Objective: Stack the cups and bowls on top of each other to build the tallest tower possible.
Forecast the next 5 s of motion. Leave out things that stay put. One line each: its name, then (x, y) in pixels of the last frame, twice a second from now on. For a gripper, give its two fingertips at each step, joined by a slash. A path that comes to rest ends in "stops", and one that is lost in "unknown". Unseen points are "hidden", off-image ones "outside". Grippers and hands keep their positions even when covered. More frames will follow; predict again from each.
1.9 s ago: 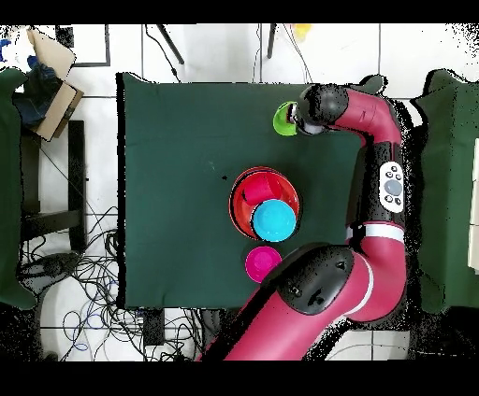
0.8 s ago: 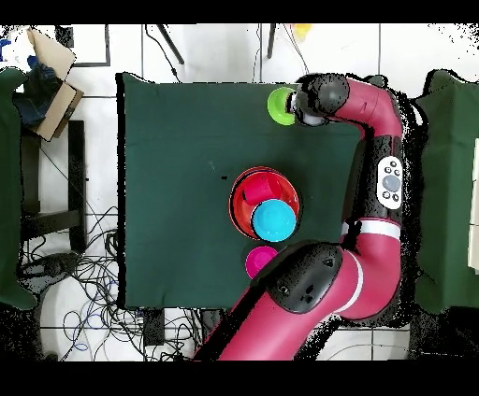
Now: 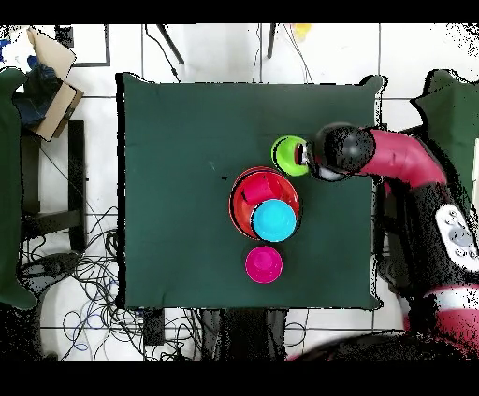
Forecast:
green bowl: (292, 155) (324, 208) (336, 260) (330, 291) (328, 291) (328, 284) (326, 243) (311, 203) (293, 181) (284, 165) (289, 163)
gripper: (309, 157)/(309, 157) (342, 209)/(342, 209) (353, 264)/(353, 264) (345, 292)/(345, 292) (344, 297)/(344, 297) (346, 285)/(346, 285) (348, 242)/(348, 242) (332, 201)/(332, 201) (313, 176)/(313, 176) (305, 160)/(305, 160) (309, 160)/(309, 160)

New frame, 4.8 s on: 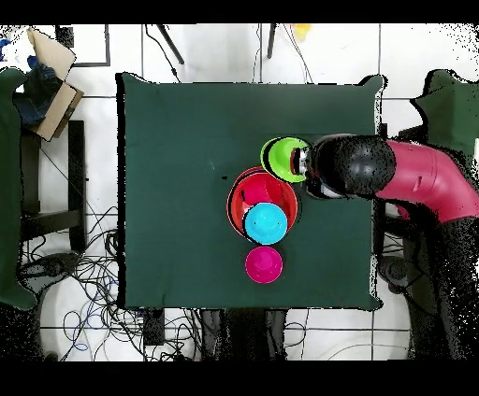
green bowl: (287, 159) (295, 172) (303, 194) (299, 207) (293, 219) (284, 222) (277, 226) stops
gripper: (307, 158)/(307, 158) (316, 168)/(316, 168) (324, 194)/(324, 194) (318, 207)/(318, 207) (310, 221)/(310, 221) (302, 222)/(302, 222) (295, 225)/(295, 225) (290, 228)/(290, 228) (287, 231)/(293, 232) (281, 231)/(297, 232) (285, 231)/(301, 233)

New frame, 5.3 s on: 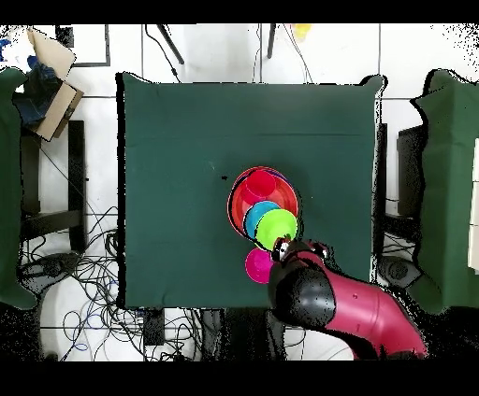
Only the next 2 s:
green bowl: (277, 229) (266, 223) stops
gripper: (290, 235)/(306, 238) (302, 232)/(320, 236) (315, 213)/(333, 217) (319, 210)/(337, 214) (345, 207)/(362, 213)

